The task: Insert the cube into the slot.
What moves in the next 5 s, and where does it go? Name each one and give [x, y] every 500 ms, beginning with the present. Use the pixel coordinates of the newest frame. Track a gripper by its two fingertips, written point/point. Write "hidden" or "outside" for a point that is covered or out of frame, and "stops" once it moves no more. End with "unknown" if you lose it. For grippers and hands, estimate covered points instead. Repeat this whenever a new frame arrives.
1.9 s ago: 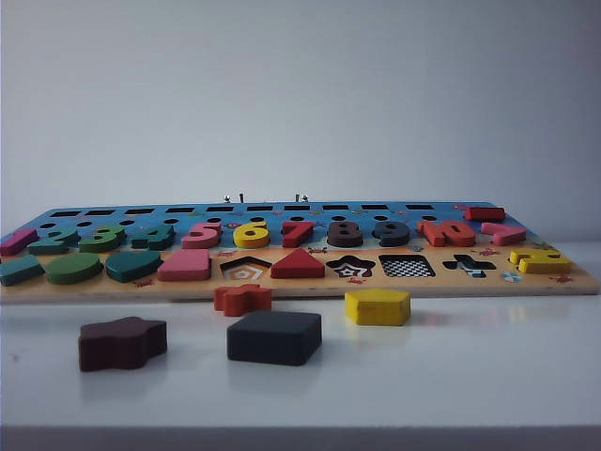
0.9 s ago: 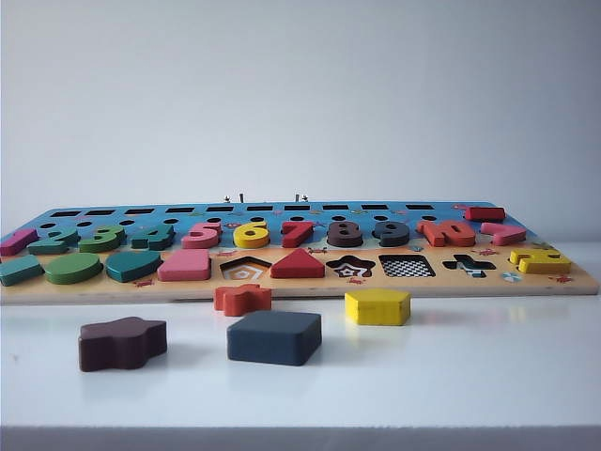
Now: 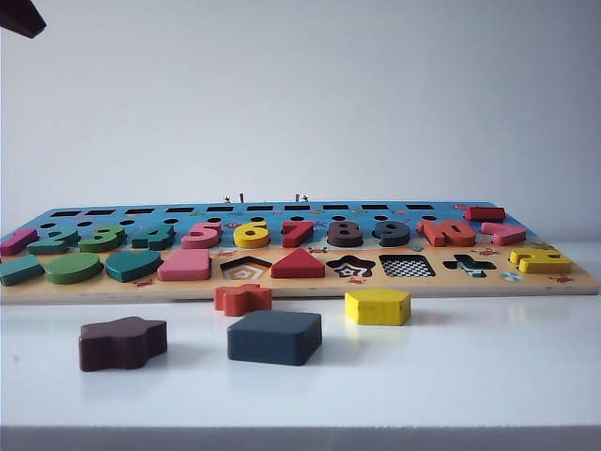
dark blue square block: [274, 337] [274, 337] [274, 337] [274, 337] [274, 337] [274, 337] [274, 337] [269, 343] [272, 336] [295, 190] [381, 171]
robot's left gripper: [44, 37]/[44, 37] [77, 14]/[77, 14] [77, 8]/[77, 8] outside outside outside outside outside outside outside outside
robot's right gripper: outside [507, 91]/[534, 117] [427, 96]/[454, 142] [388, 227]/[384, 216] [275, 251]/[321, 241] [218, 307]/[282, 284] [216, 354]/[279, 318] [234, 360]/[271, 336] [241, 354]/[271, 334] [264, 166]/[286, 164] [408, 188]/[406, 174]

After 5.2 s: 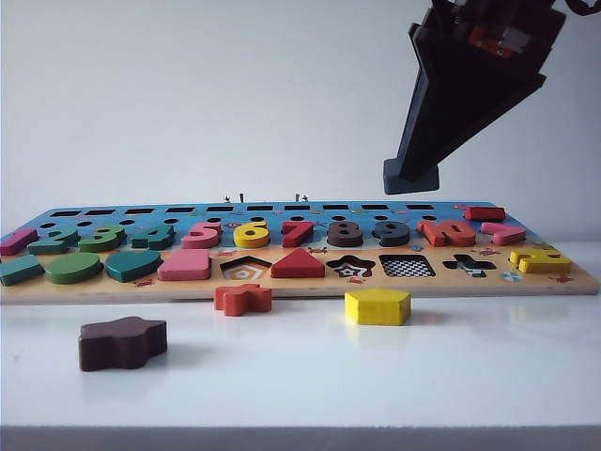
dark blue square block: [411, 176] [411, 202] [397, 222] [407, 246] [407, 248] [407, 248] [407, 249] [413, 257] [408, 256] [408, 262] [408, 261]
robot's right gripper: [401, 184]/[399, 169] [402, 214]/[398, 196] [390, 235]/[385, 217] [398, 260]/[392, 241] [398, 262]/[392, 243] [398, 262]/[392, 243] [399, 262]/[393, 243] [406, 273]/[399, 251] [401, 270]/[394, 247] [397, 267]/[390, 244] [396, 267]/[390, 244]

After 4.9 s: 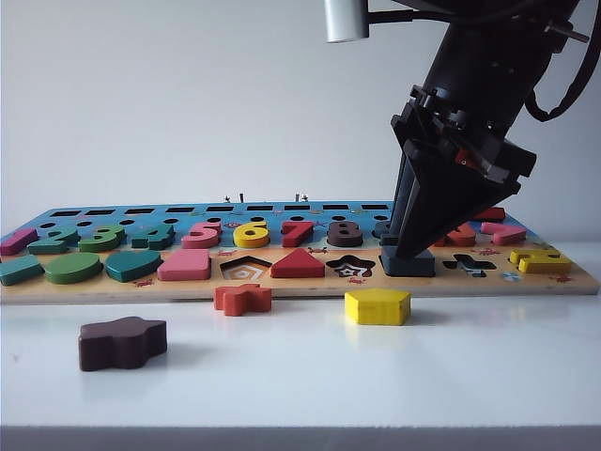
robot's left gripper: outside outside outside outside outside [83, 12]/[83, 12] [61, 30]/[61, 30] [40, 23]/[40, 23] outside outside outside
robot's right gripper: [396, 267]/[390, 244] [400, 268]/[395, 244] [394, 201]/[399, 185] [410, 71]/[438, 77] [520, 62]/[556, 75] outside outside outside outside outside outside

